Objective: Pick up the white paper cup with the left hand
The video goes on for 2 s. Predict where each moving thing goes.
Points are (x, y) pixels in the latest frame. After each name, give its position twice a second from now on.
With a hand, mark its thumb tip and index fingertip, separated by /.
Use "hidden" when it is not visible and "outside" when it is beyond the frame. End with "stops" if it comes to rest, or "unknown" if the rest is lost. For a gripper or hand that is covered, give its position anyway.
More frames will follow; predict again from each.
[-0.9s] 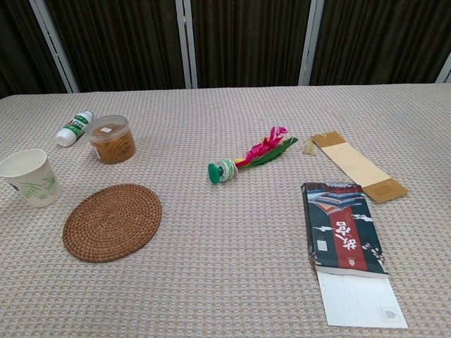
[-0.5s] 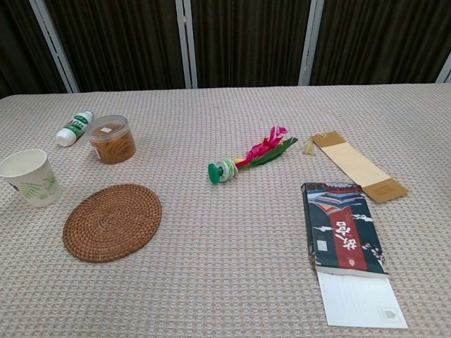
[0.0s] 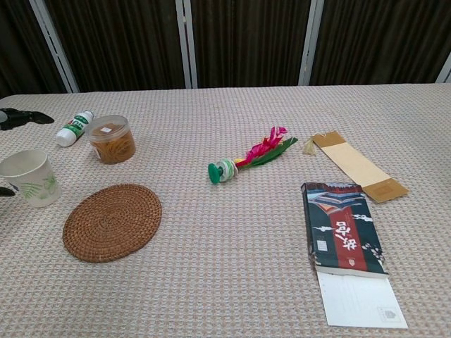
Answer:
white paper cup with leaf print: (31, 178) (30, 179) (56, 167) (84, 172) (101, 189)
left robot hand: (14, 194)/(54, 121) (29, 196)/(54, 157) (55, 187)/(81, 145) (82, 192)/(108, 150) (99, 209)/(125, 168)

